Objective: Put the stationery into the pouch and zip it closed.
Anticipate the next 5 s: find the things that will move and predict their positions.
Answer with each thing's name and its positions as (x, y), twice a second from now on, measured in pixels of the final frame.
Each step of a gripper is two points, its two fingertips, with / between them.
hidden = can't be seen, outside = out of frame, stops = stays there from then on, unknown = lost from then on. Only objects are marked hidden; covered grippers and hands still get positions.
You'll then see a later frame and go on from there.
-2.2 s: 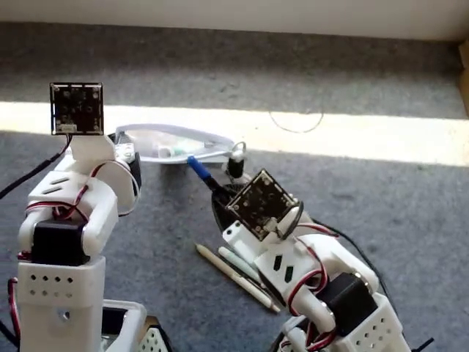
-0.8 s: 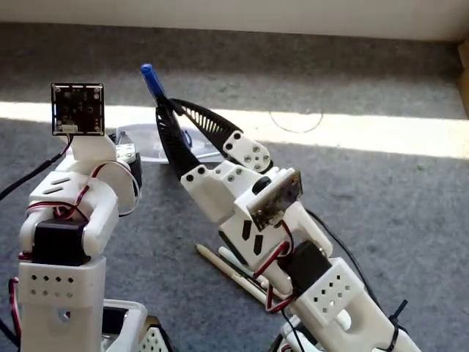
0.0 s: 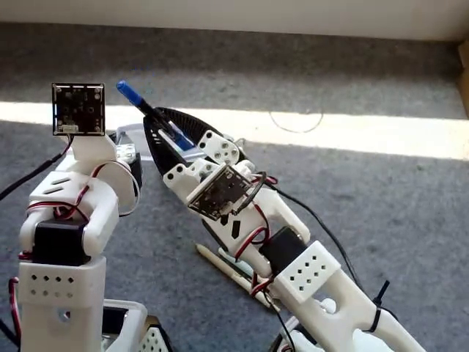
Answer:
blue-capped marker pen: (156, 117) (173, 141) hidden hidden hidden hidden hidden hidden hidden hidden hidden
translucent zipper pouch: (174, 144) (172, 144) (172, 144) (168, 143) (163, 142) stops
left gripper: (116, 136)/(122, 137) (113, 136)/(119, 136) (113, 136)/(119, 136) (109, 136)/(115, 136) (103, 136)/(109, 136) stops
right gripper: (144, 117)/(156, 108) (157, 138)/(167, 126) (158, 137)/(169, 123) (162, 138)/(173, 124) (172, 143)/(181, 131) (182, 153)/(186, 148) (206, 192)/(211, 188) (220, 230)/(224, 226) (224, 231)/(233, 223) (223, 232)/(236, 222) (222, 236)/(238, 224)

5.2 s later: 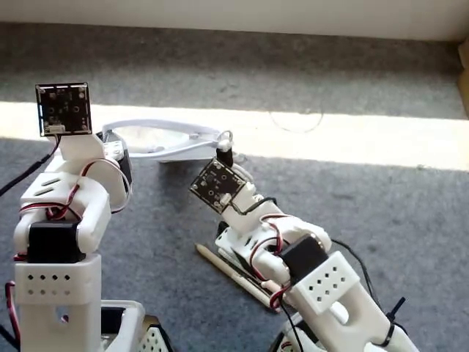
pastel blue and pink pen: (259, 278) hidden hidden hidden hidden hidden hidden hidden (222, 200) (202, 178) (202, 158)
right gripper: (222, 238)/(239, 224) (225, 257)/(240, 243) (226, 263)/(240, 249) (225, 262)/(238, 249) (224, 259)/(232, 251) (219, 254)/(228, 245) (215, 247)/(225, 238) (208, 227)/(218, 216) (196, 186)/(207, 173) (182, 172)/(194, 158) (182, 155)/(196, 139)

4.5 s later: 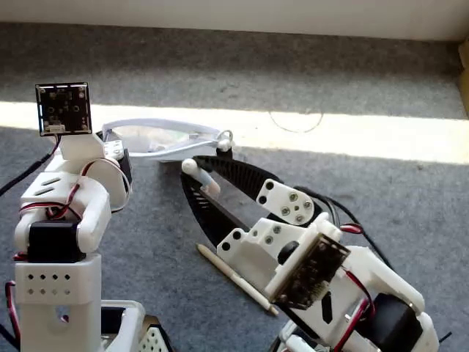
pastel blue and pink pen: (202, 178) (202, 158) (182, 145) (161, 132) (156, 143) (157, 146) hidden hidden hidden hidden hidden
right gripper: (182, 172)/(194, 158) (182, 155)/(196, 139) (162, 141)/(176, 126) (143, 127)/(157, 113) (136, 139)/(147, 125) (139, 147)/(149, 133) (148, 155)/(158, 137) (157, 163)/(167, 142) (166, 172)/(176, 147) (185, 208)/(196, 185) (194, 228)/(207, 207)

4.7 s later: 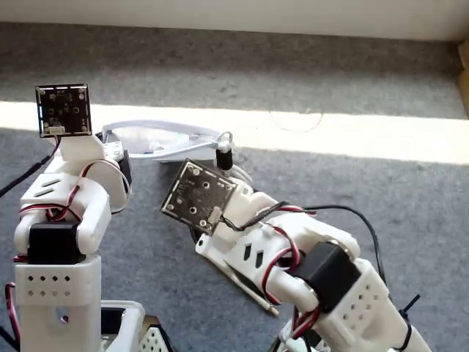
right gripper: (192, 222)/(204, 200) (195, 233)/(208, 211) (198, 243)/(212, 223) (202, 253)/(216, 234) (206, 263)/(220, 244) (209, 267)/(221, 250) (210, 265)/(220, 253) (210, 263)/(218, 254) (209, 262)/(216, 253) (206, 259)/(213, 251) (198, 252)/(205, 244)

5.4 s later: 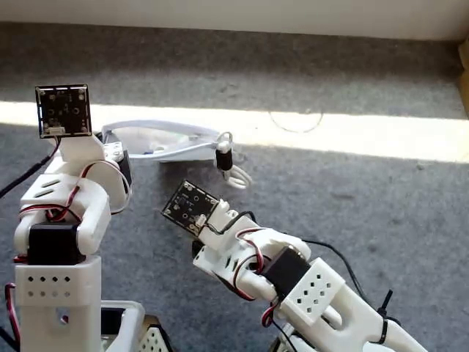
cream pen: hidden hidden (193, 212) (174, 184) (161, 161) (152, 140) (150, 117) (156, 103) (155, 118) (153, 133) hidden
right gripper: (196, 246)/(203, 238) (182, 225)/(190, 216) (167, 200)/(176, 190) (152, 173)/(162, 162) (141, 152)/(152, 139) (131, 130)/(144, 117) (132, 107)/(146, 94) (138, 92)/(152, 81) (137, 112)/(148, 100) (136, 132)/(144, 120) (139, 136)/(147, 121)

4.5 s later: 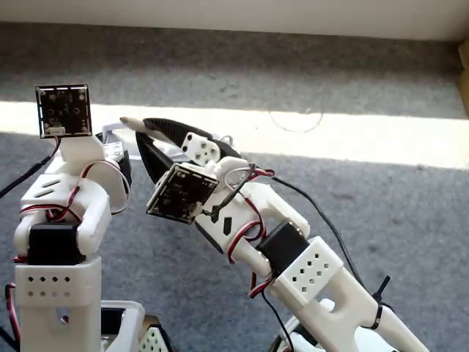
right gripper: (136, 132)/(144, 120) (139, 136)/(147, 121) (142, 140)/(151, 122) (149, 146)/(158, 125) (154, 146)/(163, 125) (176, 142)/(188, 123) (191, 143)/(207, 128) (204, 145)/(222, 134) (215, 147)/(234, 139) (216, 147)/(235, 140) (218, 150)/(237, 146)

